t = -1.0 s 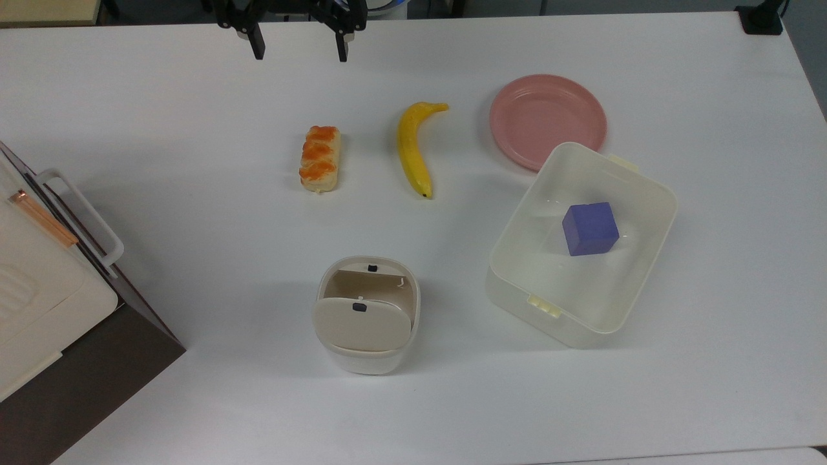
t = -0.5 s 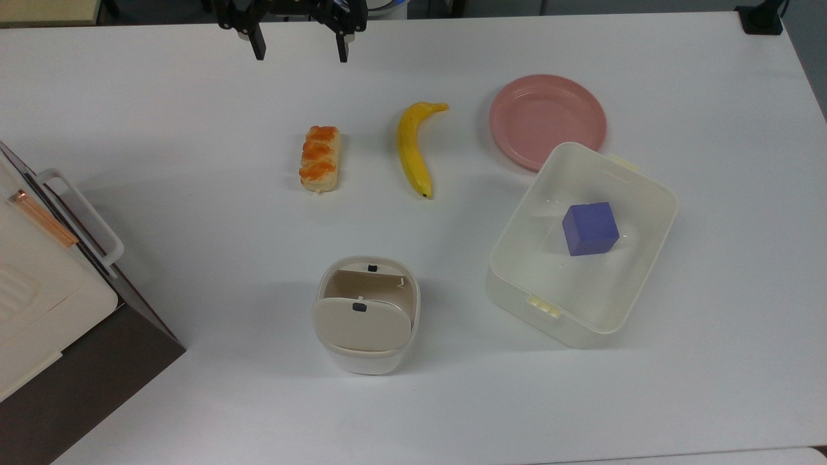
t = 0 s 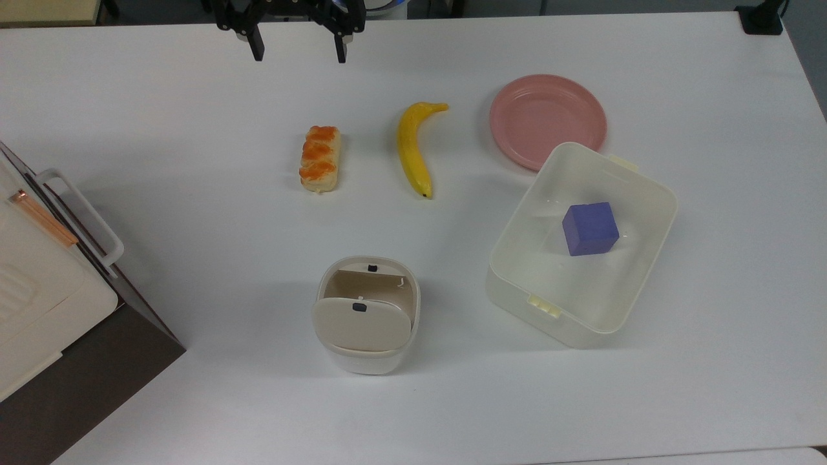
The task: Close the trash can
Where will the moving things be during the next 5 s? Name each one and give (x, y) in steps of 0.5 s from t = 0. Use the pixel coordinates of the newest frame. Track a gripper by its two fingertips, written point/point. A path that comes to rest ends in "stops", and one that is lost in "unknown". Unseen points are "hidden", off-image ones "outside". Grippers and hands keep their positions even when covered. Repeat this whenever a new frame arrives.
gripper: (264, 57)/(339, 59) (265, 58)/(340, 58) (265, 58)/(340, 58) (265, 58)/(340, 58) (273, 73)/(341, 72) (303, 115)/(318, 114) (302, 183)/(302, 183) (301, 245)/(301, 245) (313, 273)/(314, 273) (328, 310)/(329, 310) (341, 313)/(342, 313)

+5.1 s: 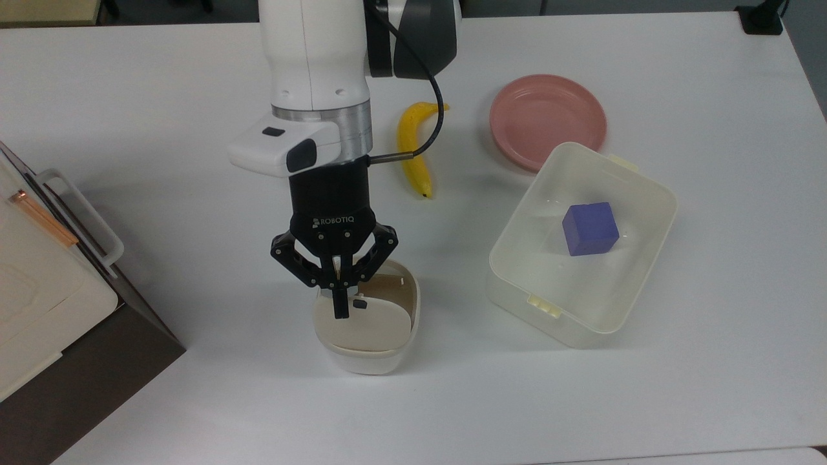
beige trash can lid: (363, 323) (365, 313) (366, 306) stops
gripper: (341, 315)/(342, 315) (358, 316)/(359, 316) (363, 279)/(364, 279) (360, 276)/(361, 276) (361, 275)/(361, 275) (357, 261)/(357, 261) (336, 219)/(375, 214) (318, 147)/(390, 139) (296, 98)/(371, 95) (270, 59)/(345, 61) (272, 54)/(346, 56)

